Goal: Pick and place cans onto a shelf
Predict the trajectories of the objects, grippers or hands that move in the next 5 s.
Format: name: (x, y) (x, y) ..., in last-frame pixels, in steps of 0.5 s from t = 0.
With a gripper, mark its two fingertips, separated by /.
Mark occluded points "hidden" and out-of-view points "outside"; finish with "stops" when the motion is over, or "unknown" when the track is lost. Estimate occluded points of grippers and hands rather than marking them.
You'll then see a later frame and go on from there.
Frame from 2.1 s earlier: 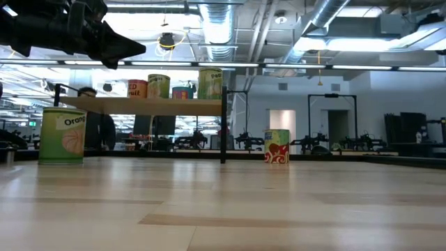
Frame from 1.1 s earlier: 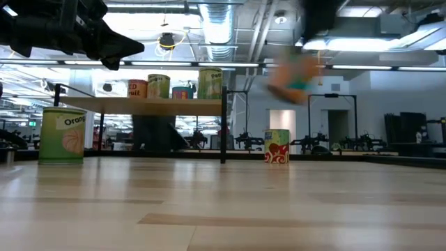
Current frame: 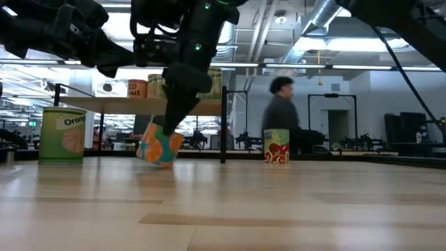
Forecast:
small teal can with orange-slice pattern: (160, 145) (162, 150) (161, 150) (160, 150) (160, 150) (159, 150) (160, 132) (169, 83) (176, 66) (179, 81) (181, 89)
robot's left gripper: (140, 59)/(140, 59) (140, 59)/(140, 59) (138, 61)/(138, 61) (155, 83)/(155, 83) (171, 94)/(169, 91) (165, 135)/(162, 137) (163, 139)/(162, 139) (161, 61)/(161, 61) (169, 56)/(169, 56) (177, 77)/(176, 77) (179, 79)/(179, 79)
robot's right gripper: (168, 134)/(168, 133) (173, 106)/(173, 104) (168, 99)/(168, 99) (222, 79)/(222, 79) (254, 62)/(254, 62) stops

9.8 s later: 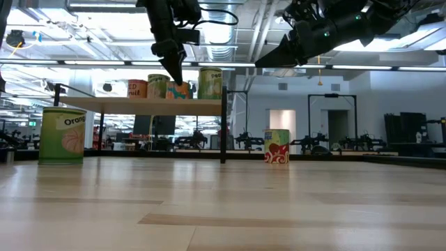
tall green can labelled Orange: (62, 136) (62, 136) (62, 136) (62, 136) (62, 136) (62, 136) (66, 136) (88, 119) (112, 93) (135, 67) (145, 57)
robot's left gripper: (181, 85)/(180, 85) (183, 79)/(182, 80) (172, 58)/(169, 57) (91, 39)/(91, 39) (58, 77)/(56, 77) (78, 106)/(77, 107) (75, 115)/(74, 116) (87, 95)/(87, 95) (122, 28)/(122, 28) (141, 35)/(141, 35) (139, 38)/(139, 38)
robot's right gripper: (255, 64)/(255, 64) (255, 64)/(255, 64) (256, 66)/(256, 66) (245, 54)/(245, 55) (243, 47)/(243, 47) (243, 48)/(242, 48) (243, 49)/(243, 49) (243, 50)/(243, 50) stops

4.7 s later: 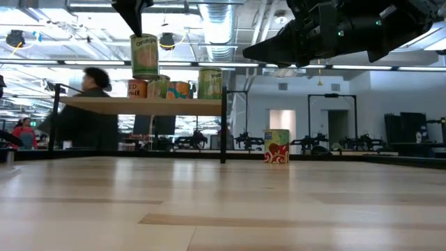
tall green can labelled Orange: (145, 56) (145, 58) (146, 59) (145, 61) (144, 62) (147, 73) (151, 82) stops
robot's left gripper: (140, 37)/(140, 37) (140, 40)/(140, 40) (140, 41)/(140, 41) (140, 41)/(140, 41) (139, 43)/(139, 43) (147, 57)/(147, 57) (148, 64)/(147, 63) (150, 64)/(148, 64) (150, 39)/(149, 39) (166, 31)/(166, 31) (177, 47)/(177, 47)
robot's right gripper: (244, 53)/(244, 53) (244, 53)/(244, 53) (244, 53)/(244, 53) (244, 53)/(244, 53) (244, 52)/(244, 53) (244, 52)/(244, 53) (244, 52)/(244, 52) (244, 52)/(244, 52) (244, 52)/(244, 52) (244, 51)/(244, 51) (246, 65)/(246, 65)

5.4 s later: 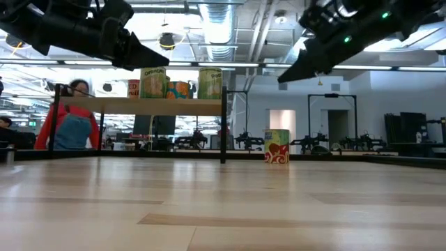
green and red apple can: (277, 146) (276, 146) (272, 146) (277, 128) (221, 107) (169, 120) (157, 135) (157, 139) stops
robot's left gripper: (169, 61)/(169, 61) (169, 59)/(169, 59) (169, 59)/(169, 59) (168, 62)/(168, 62) (168, 64)/(168, 64) (163, 68)/(163, 68) (163, 71)/(163, 71) (162, 72)/(162, 72) (163, 70)/(163, 70) (141, 50)/(138, 49) (148, 100)/(134, 103)
robot's right gripper: (277, 81)/(278, 80) (273, 119)/(277, 116) (271, 138)/(274, 134) (270, 118)/(270, 117) (237, 69)/(236, 69) (166, 103)/(165, 102) (159, 111)/(157, 110) (176, 61)/(173, 61) (222, 71)/(222, 71) (237, 77)/(236, 77) (237, 79)/(237, 79)

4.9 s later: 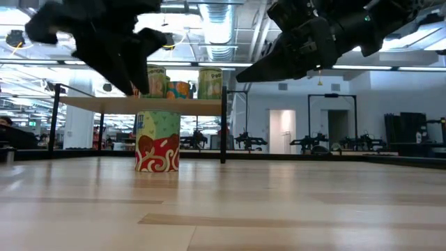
green and red apple can: (157, 142) (155, 142) (153, 142) (131, 103) (108, 65) (104, 65) (114, 83) (121, 86) (125, 85) stops
robot's left gripper: (147, 92)/(132, 93) (151, 110)/(140, 113) (143, 117)/(137, 118) (131, 88)/(131, 88) (98, 30)/(98, 29) (109, 46)/(109, 46) (120, 73)/(120, 73) (129, 70)/(129, 70) (129, 71)/(130, 71) stops

